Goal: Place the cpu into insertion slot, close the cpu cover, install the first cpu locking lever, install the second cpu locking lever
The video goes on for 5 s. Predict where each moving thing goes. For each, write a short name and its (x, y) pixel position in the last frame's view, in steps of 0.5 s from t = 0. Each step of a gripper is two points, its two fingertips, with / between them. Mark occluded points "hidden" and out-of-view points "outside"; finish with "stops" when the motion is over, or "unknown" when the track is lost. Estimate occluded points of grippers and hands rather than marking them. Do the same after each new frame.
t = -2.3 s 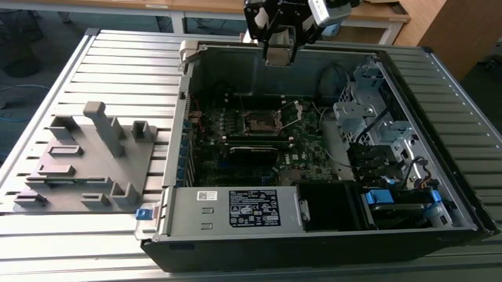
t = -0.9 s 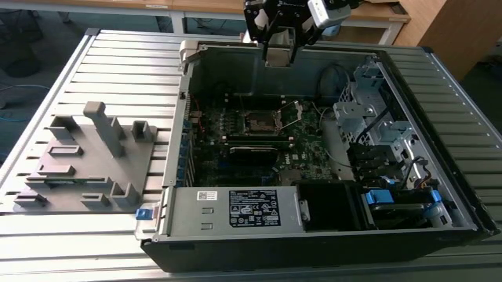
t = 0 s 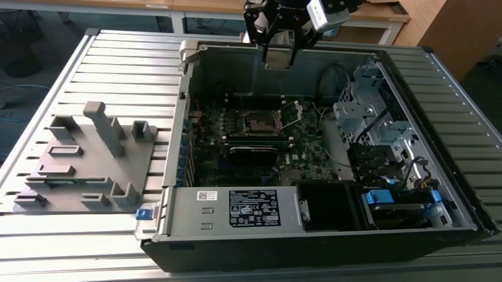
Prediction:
square silver CPU: (278, 60) (277, 60) (277, 61) (277, 62) (276, 64) (276, 66) (275, 68) (275, 69) stops
gripper: (287, 65)/(265, 64) (287, 65)/(265, 64) (287, 65)/(265, 64) (287, 66)/(265, 66) (287, 68)/(264, 67) (286, 70)/(264, 69) (286, 72)/(264, 71) stops

